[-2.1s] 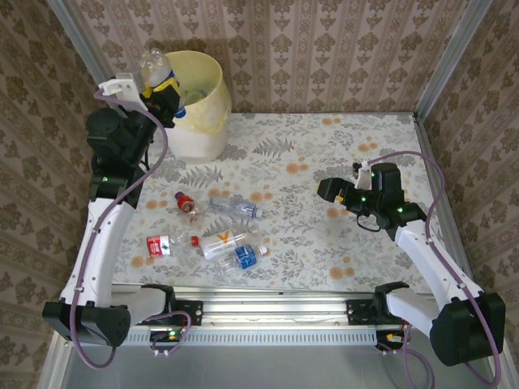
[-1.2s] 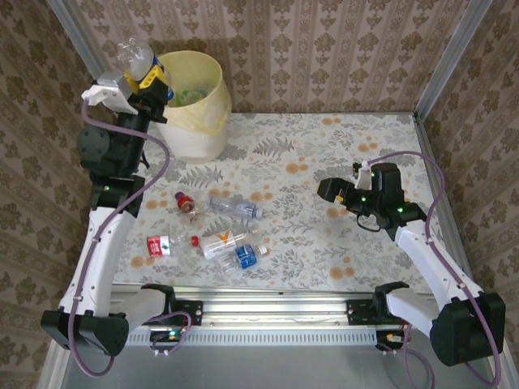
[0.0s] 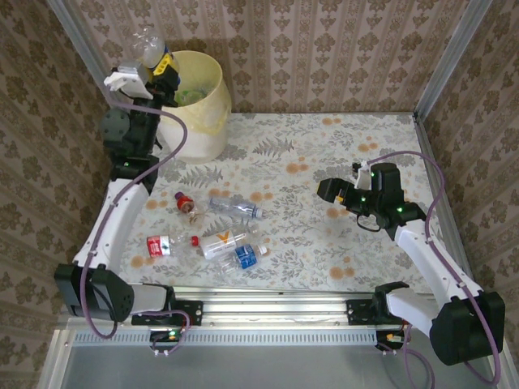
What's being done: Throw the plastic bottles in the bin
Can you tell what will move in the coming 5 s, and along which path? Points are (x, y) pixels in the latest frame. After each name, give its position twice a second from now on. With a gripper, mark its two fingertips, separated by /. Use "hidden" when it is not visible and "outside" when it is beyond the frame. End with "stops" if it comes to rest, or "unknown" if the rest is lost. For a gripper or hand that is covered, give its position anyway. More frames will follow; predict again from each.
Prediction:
blue-capped Pepsi bottle: (157, 58) (171, 68) (188, 98) stops
purple-capped red-label bottle: (188, 207) (188, 207) (188, 207) (188, 207) (188, 207) (188, 207) (188, 207) (188, 207) (184, 202) (177, 180) (169, 135)
robot's left gripper: (151, 55)/(165, 56) (151, 41)/(182, 40) (144, 45)/(176, 40) (150, 142)/(179, 132) (165, 198)/(190, 185) (178, 209)/(203, 199) (178, 216)/(203, 206) (182, 216)/(202, 207) (181, 208)/(199, 201) (173, 184)/(191, 177) (169, 144)/(186, 139)

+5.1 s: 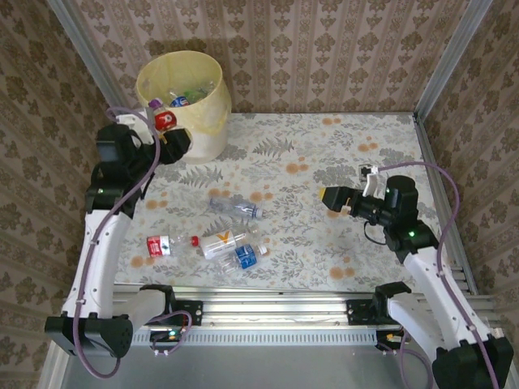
purple-capped red-label bottle: (167, 126) (160, 92) (155, 74) (145, 58) (135, 41) (173, 70) (187, 79) stops
robot's left gripper: (167, 136)/(185, 132) (159, 104)/(177, 100) (153, 85)/(172, 81) (145, 63)/(165, 62) (139, 48)/(159, 48) (160, 65)/(186, 57) (134, 53)/(166, 43) (132, 112)/(164, 102) (125, 164)/(158, 152) (146, 211)/(174, 197) (157, 236)/(180, 214)
robot's right gripper: (321, 190)/(337, 192) (327, 195)/(343, 188) (328, 197)/(345, 187) (328, 196)/(346, 186) (327, 196)/(345, 186) (326, 197)/(345, 187) (326, 197)/(344, 188) (325, 197)/(343, 189) stops

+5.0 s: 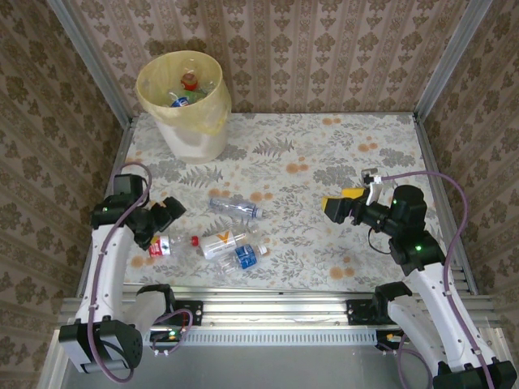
red-capped water bottle: (171, 245) (171, 245) (171, 245) (171, 245) (170, 242) (162, 229) (154, 216) (148, 177) (149, 129) (160, 95) (170, 70)
robot's left gripper: (157, 236)/(180, 214) (159, 255)/(175, 226) (156, 253)/(169, 225) (154, 254)/(166, 227) (157, 252)/(165, 233) (161, 242)/(163, 239) (151, 225)/(153, 222) (136, 170)/(139, 167) (137, 126)/(141, 124) (155, 92)/(160, 91) (167, 69)/(172, 69)

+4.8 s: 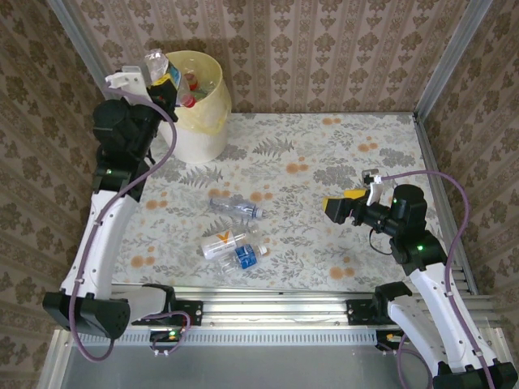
red-capped water bottle: (169, 77) (170, 60) (159, 52) (152, 50) (148, 49) (147, 49) (148, 58) (165, 97) stops
robot's left gripper: (163, 76)/(168, 76) (165, 58)/(170, 59) (155, 53)/(161, 54) (149, 52)/(155, 53) (146, 52)/(152, 53) (147, 51)/(153, 52) (132, 47)/(160, 47) (125, 40)/(164, 41) (124, 57)/(165, 62) (145, 98)/(182, 107) (169, 144)/(199, 159)

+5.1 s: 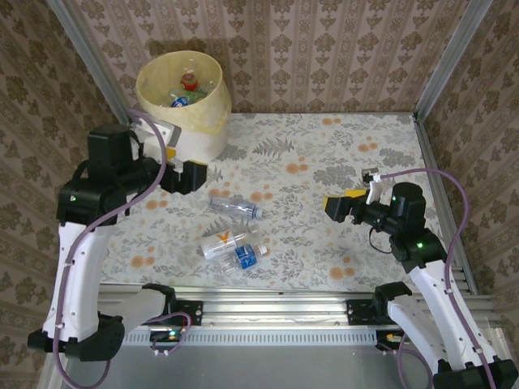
robot's left gripper: (176, 153)/(206, 166) (196, 188)/(223, 188) (205, 201)/(230, 192) (207, 211)/(231, 196) (207, 221)/(229, 202) (213, 218)/(232, 198) (217, 214)/(235, 196) (219, 210)/(233, 196) (218, 207)/(231, 196) (216, 204)/(227, 194) (209, 193)/(221, 184)

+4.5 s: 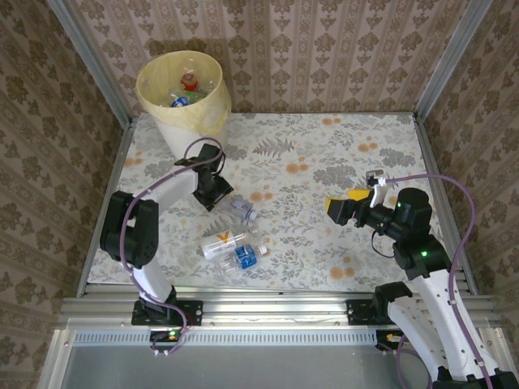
slim clear bluish bottle: (234, 203) (234, 199) (234, 194) (235, 192) (238, 199) (239, 208) (238, 207) (237, 207) (238, 206) (238, 196) (235, 178)
robot's left gripper: (216, 204)/(227, 194) (209, 193)/(221, 184) (213, 186)/(225, 180) (213, 173)/(227, 168) (222, 188)/(237, 185) (221, 201)/(241, 195) (221, 200)/(241, 193) (222, 201)/(238, 195) (226, 196)/(237, 192) (228, 183)/(239, 179) (223, 161)/(235, 158)

